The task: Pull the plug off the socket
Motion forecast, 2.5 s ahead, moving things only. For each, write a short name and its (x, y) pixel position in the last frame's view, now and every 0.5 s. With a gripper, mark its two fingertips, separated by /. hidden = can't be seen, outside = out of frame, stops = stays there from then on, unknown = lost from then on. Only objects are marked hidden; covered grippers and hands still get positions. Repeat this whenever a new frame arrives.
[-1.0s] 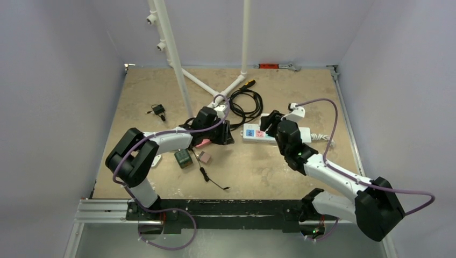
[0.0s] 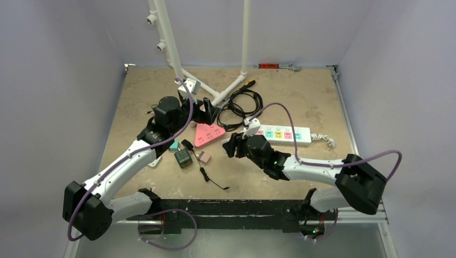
white cube plug adapter: (227, 144) (217, 144) hidden (215, 160) stops
robot's left gripper: (204, 102)/(220, 108) (203, 104)/(219, 110) (202, 103)/(218, 110) (197, 101)/(215, 108) (166, 100)/(188, 101) (137, 101)/(163, 100)
robot's right gripper: (224, 144)/(235, 141) (212, 145)/(223, 142) (209, 144)/(223, 140) (209, 141)/(227, 137) (243, 111)/(262, 112) (288, 95)/(310, 100)

